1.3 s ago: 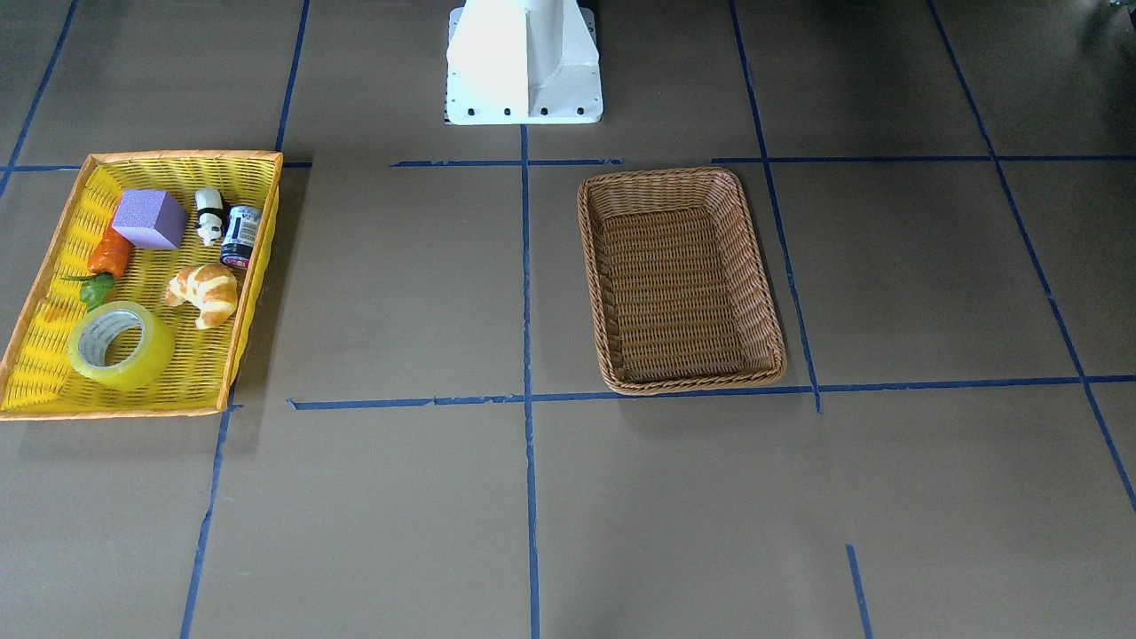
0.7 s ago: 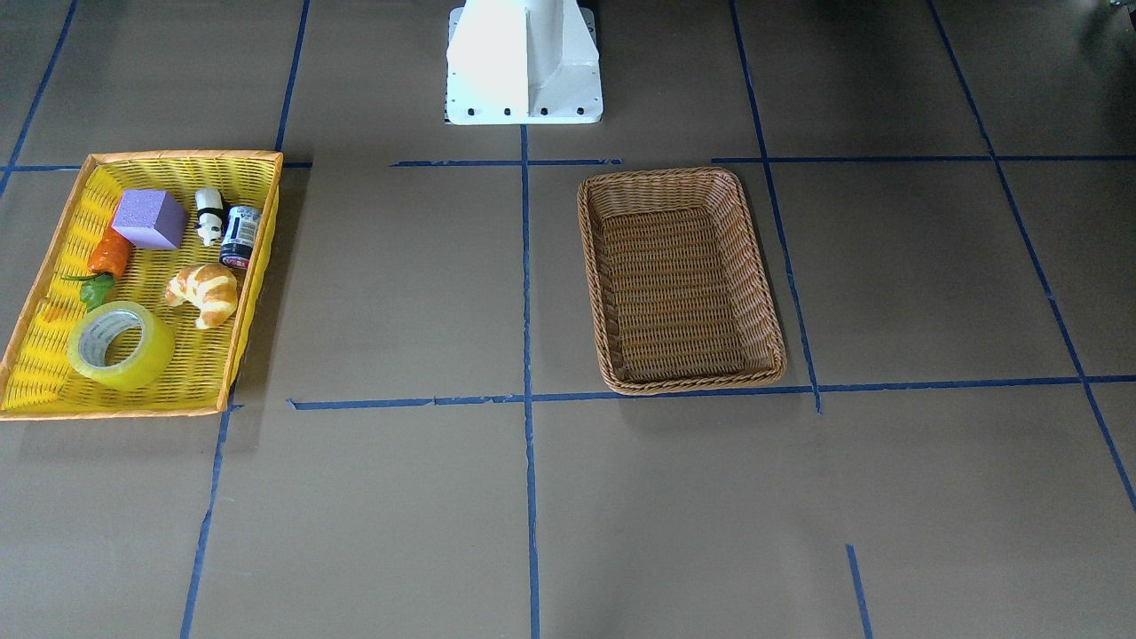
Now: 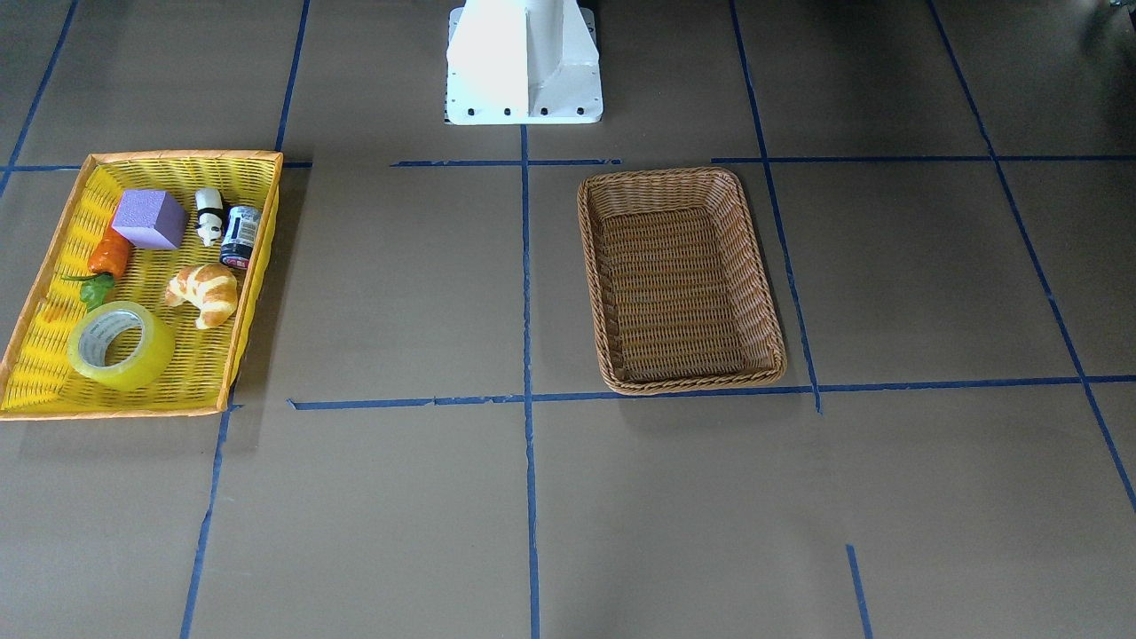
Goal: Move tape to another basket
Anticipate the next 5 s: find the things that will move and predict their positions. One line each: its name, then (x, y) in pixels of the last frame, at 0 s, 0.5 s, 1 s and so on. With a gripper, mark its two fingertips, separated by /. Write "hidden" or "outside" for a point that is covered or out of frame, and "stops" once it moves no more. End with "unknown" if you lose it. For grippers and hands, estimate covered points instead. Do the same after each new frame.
robot's right gripper: outside outside outside (36, 293)/outside (79, 327)/(12, 331) (113, 333)/(48, 337) (119, 333)/(54, 336) (126, 332)/(62, 335) (130, 332)/(67, 335) (127, 335)/(78, 337) (102, 341)/(89, 341)

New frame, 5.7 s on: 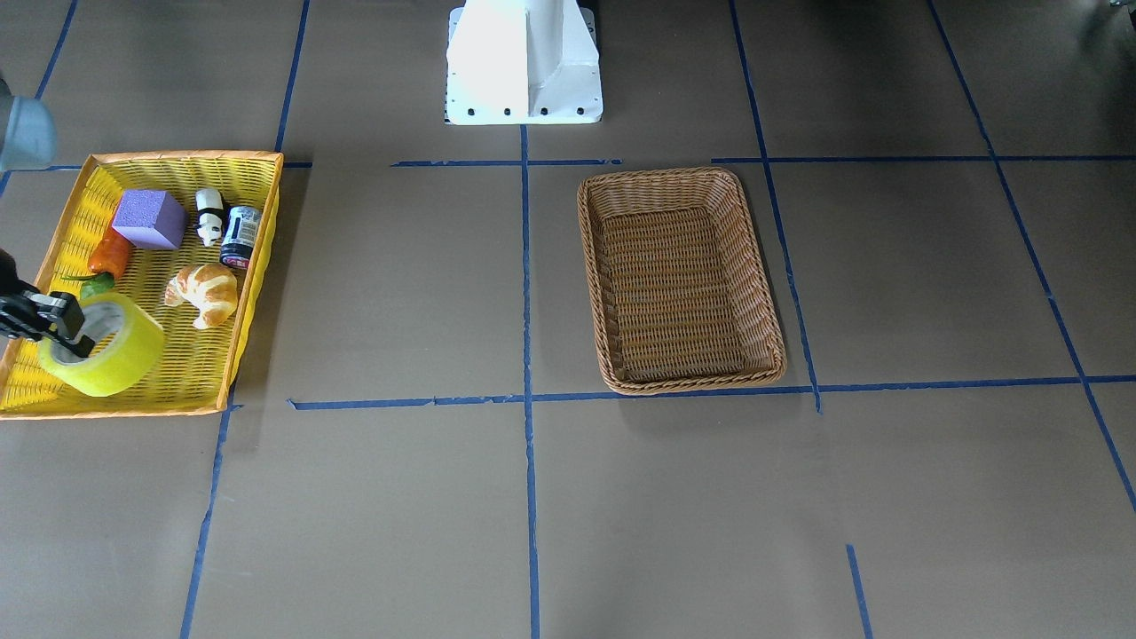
yellow tape roll: (101, 344) (243, 314) (384, 283) (441, 211) (498, 138) (526, 57) (545, 17) (558, 3) stops
robot's left gripper: outside outside (1099, 258)/(1042, 249) (964, 238)/(924, 222) (869, 205)/(839, 179) (788, 159)/(775, 126) (728, 100)/(739, 68) (688, 31)/(718, 2) (629, 10)/outside outside outside
robot's right gripper: (84, 349)/(71, 349) (249, 337)/(238, 335) (373, 292)/(363, 292) (446, 230)/(439, 233) (499, 163)/(494, 169) (531, 79)/(527, 88) (557, 17)/(554, 27) (569, 5)/(565, 15) (569, 7)/(565, 18) stops

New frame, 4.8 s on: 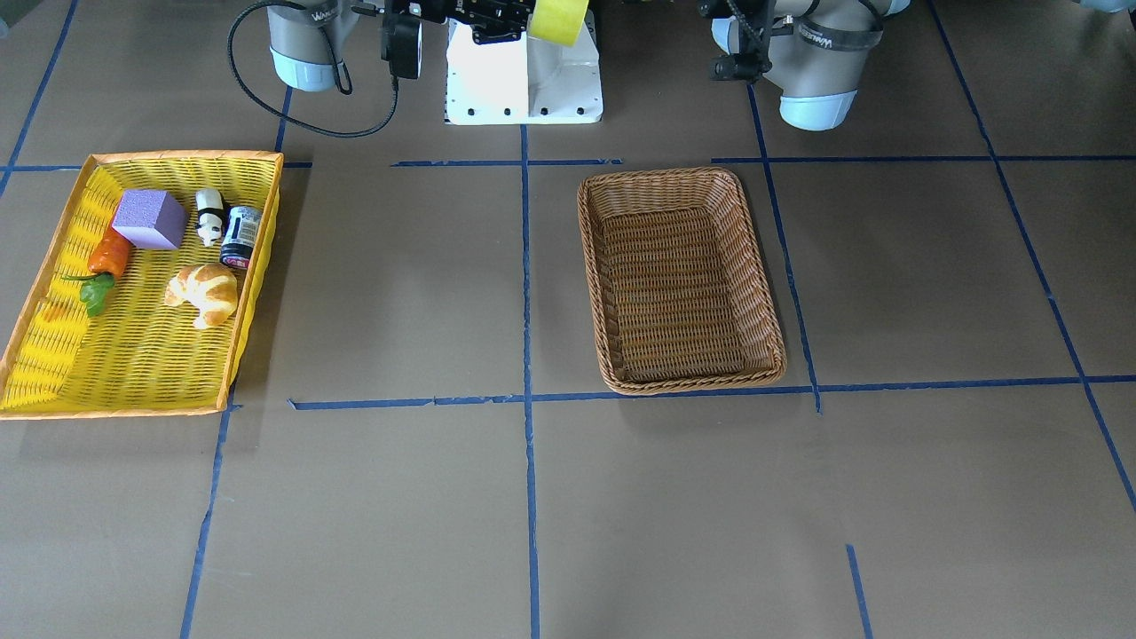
yellow tape roll: (561, 7) (562, 6) (564, 6) (564, 4) (564, 1) (579, 20) (612, 63) (644, 112) (671, 186) (678, 219) (685, 251)
robot's left gripper: outside outside outside outside outside outside (612, 55)/(612, 55) (613, 118)/(613, 118) (634, 182)/(634, 182) (640, 225)/(639, 225) (651, 253)/(650, 253)
robot's right gripper: (569, 16)/(565, 26) (571, 15)/(567, 25) (572, 16)/(569, 26) (573, 15)/(568, 27) outside/(551, 42) outside/(549, 44) (559, 25)/(538, 71) (513, 116)/(471, 149) (432, 212)/(372, 230) (331, 247)/(257, 261) (273, 258)/(193, 273)

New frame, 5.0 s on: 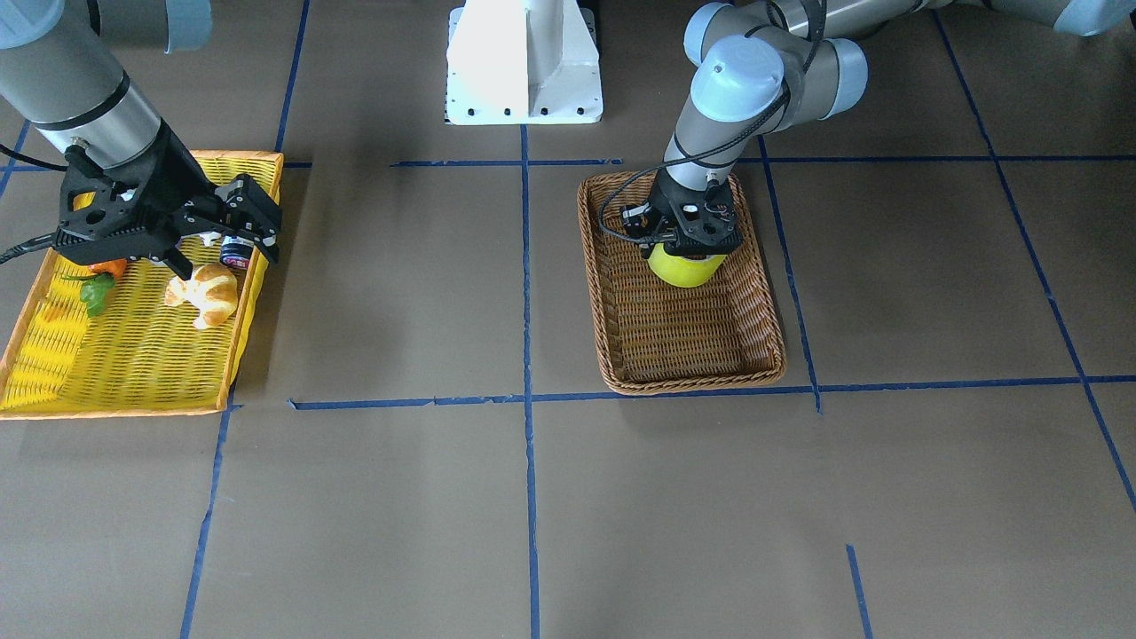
yellow tape roll: (685, 250) (684, 265) (684, 280) stops
robot's left gripper: (651, 251)/(650, 251) (650, 275)/(650, 275) (662, 283)/(642, 284) (722, 291)/(661, 293) (849, 299)/(784, 294) (1012, 277)/(946, 266) (1113, 249)/(1048, 239) outside/(1099, 234) outside/(1116, 234) outside outside
robot's right gripper: (274, 258)/(195, 273) (259, 262)/(179, 277) (248, 266)/(167, 281) (173, 275)/(83, 294) (40, 269)/outside outside outside outside outside outside outside

